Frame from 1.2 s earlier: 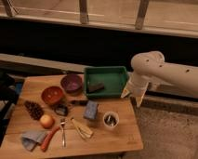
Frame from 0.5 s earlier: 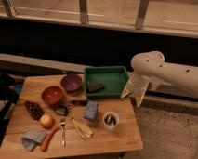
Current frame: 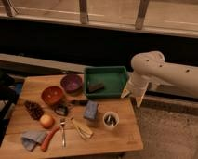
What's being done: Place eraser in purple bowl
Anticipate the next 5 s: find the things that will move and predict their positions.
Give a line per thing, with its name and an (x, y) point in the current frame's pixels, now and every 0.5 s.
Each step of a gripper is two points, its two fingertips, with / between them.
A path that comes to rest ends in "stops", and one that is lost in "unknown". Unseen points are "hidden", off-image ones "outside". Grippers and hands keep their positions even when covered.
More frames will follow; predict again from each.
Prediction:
robot's right gripper: (124, 97)/(141, 106) (124, 97)/(141, 106) (124, 97)/(141, 106) (115, 85)/(131, 94) (101, 74)/(117, 83) (100, 73)/(115, 83) (89, 73)/(103, 81) (88, 75)/(102, 82) (89, 75)/(103, 82) (92, 77)/(104, 85) (97, 82)/(108, 89)

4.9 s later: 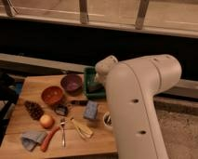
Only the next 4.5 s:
dark rectangular eraser: (96, 88) (96, 88) (95, 88) (95, 86) (92, 83) (84, 80) (76, 77) (71, 77) (71, 80) (71, 84)
robot's right gripper: (97, 80)/(108, 88) (95, 84)/(106, 92) (94, 87)/(100, 91) (96, 88)/(97, 89) (100, 80)/(100, 80) (96, 71)/(97, 72) (83, 70)/(84, 71) (69, 74)/(75, 79) (64, 75)/(78, 84) (64, 75)/(78, 84)

